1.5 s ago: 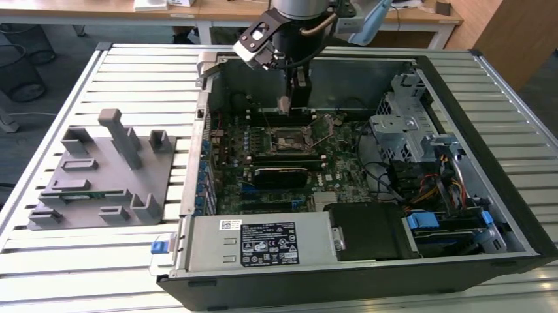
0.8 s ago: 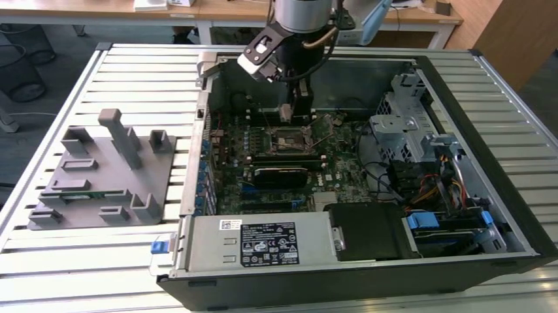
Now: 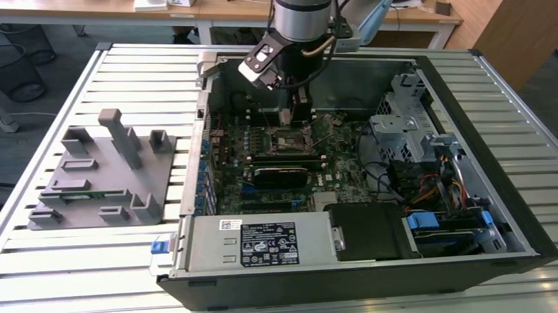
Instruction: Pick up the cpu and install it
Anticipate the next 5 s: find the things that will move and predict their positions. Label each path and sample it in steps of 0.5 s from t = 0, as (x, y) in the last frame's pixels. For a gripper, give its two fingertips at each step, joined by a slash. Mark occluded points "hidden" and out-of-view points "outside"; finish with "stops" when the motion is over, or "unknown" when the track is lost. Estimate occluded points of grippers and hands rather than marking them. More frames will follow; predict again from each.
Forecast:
silver CPU chip: (293, 116) (293, 118) (293, 119) (292, 121) (292, 124) (292, 126) (292, 128) (292, 130) stops
gripper: (295, 136)/(291, 119) (295, 138)/(291, 121) (295, 138)/(291, 122) (294, 140)/(291, 124) (294, 143)/(291, 126) (294, 145)/(291, 129) (293, 147)/(291, 130) (293, 148)/(290, 132) stops

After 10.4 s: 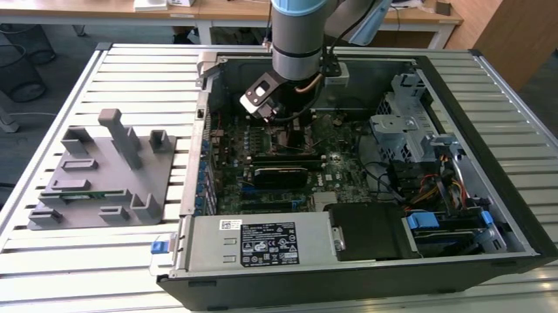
gripper: (291, 157)/(289, 138) (292, 154)/(289, 136) (291, 149)/(290, 138) (291, 144)/(290, 140) (291, 141)/(291, 140) (291, 139)/(291, 139) (291, 138)/(291, 138) (291, 137)/(291, 136) (291, 136)/(291, 135) stops

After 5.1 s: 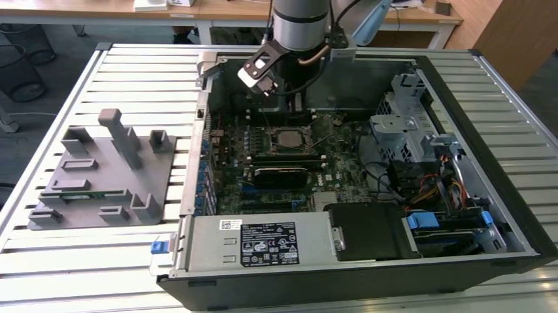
gripper: (291, 131)/(291, 131) (292, 128)/(292, 128) (293, 127)/(293, 127) (293, 130)/(293, 129) (296, 130)/(296, 130) (296, 130)/(296, 129) (296, 127)/(296, 127) (296, 126)/(296, 126) (297, 126)/(297, 126) (300, 126)/(300, 126) (303, 126)/(303, 126)

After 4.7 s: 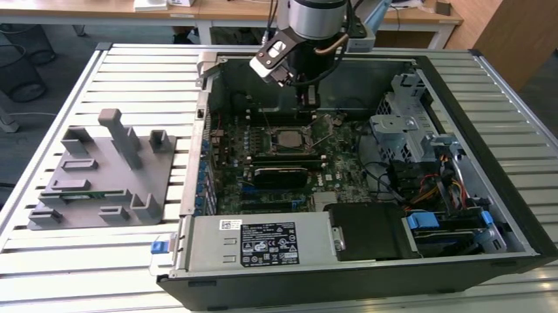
gripper: (301, 126)/(301, 126) (303, 126)/(303, 126) (305, 126)/(305, 126) (307, 126)/(307, 126) (309, 126)/(309, 126) (311, 126)/(311, 126) (313, 126)/(313, 126) (314, 126)/(314, 126) (316, 126)/(316, 126) stops

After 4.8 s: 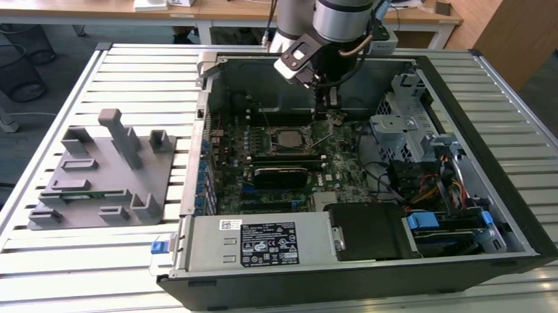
gripper: (319, 127)/(319, 126) (322, 127)/(322, 126) (324, 127)/(324, 126) (326, 126)/(326, 125) (326, 125)/(326, 125) (326, 125)/(326, 125) (329, 125)/(329, 125) (330, 124)/(330, 124) (333, 124)/(333, 124) stops

